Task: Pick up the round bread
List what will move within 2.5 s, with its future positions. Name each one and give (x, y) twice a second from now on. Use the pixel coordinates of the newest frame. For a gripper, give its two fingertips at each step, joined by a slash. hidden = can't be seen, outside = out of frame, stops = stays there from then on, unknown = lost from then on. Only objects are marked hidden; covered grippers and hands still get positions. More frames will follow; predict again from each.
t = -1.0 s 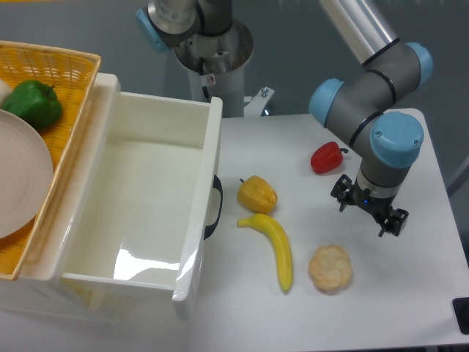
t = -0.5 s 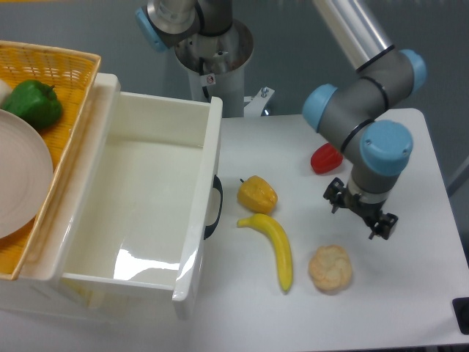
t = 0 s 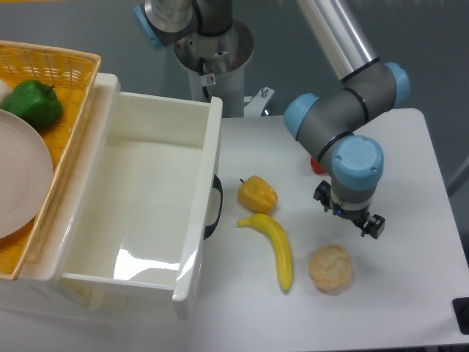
round bread: (331, 268) (331, 268) (331, 268) (331, 272) (344, 276) (358, 262)
gripper: (359, 230)/(325, 209) (348, 245)/(310, 229) (352, 264)/(317, 249) (335, 259)/(330, 257) (334, 257)/(334, 257) (346, 248)/(346, 248)

